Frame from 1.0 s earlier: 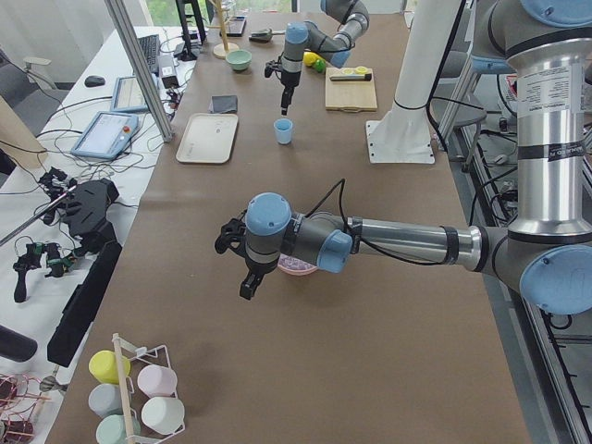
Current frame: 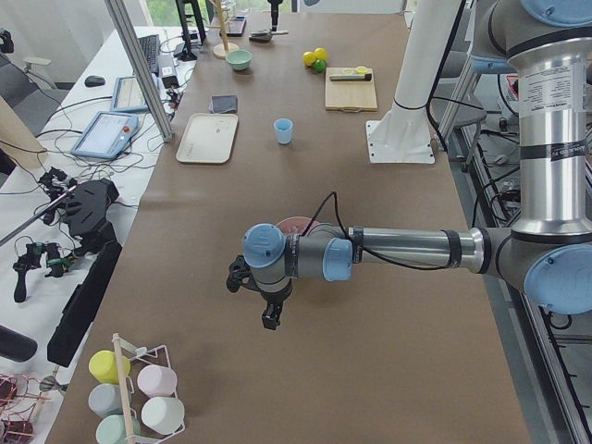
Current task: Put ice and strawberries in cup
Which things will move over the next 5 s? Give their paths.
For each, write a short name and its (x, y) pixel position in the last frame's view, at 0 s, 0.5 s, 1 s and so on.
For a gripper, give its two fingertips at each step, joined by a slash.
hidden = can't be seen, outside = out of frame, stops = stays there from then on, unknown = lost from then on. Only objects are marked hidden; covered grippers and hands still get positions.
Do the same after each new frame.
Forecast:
robot's right gripper: (274, 35)/(274, 25) (292, 16)/(293, 7) (302, 14)/(304, 5) (307, 16)/(310, 8) stops

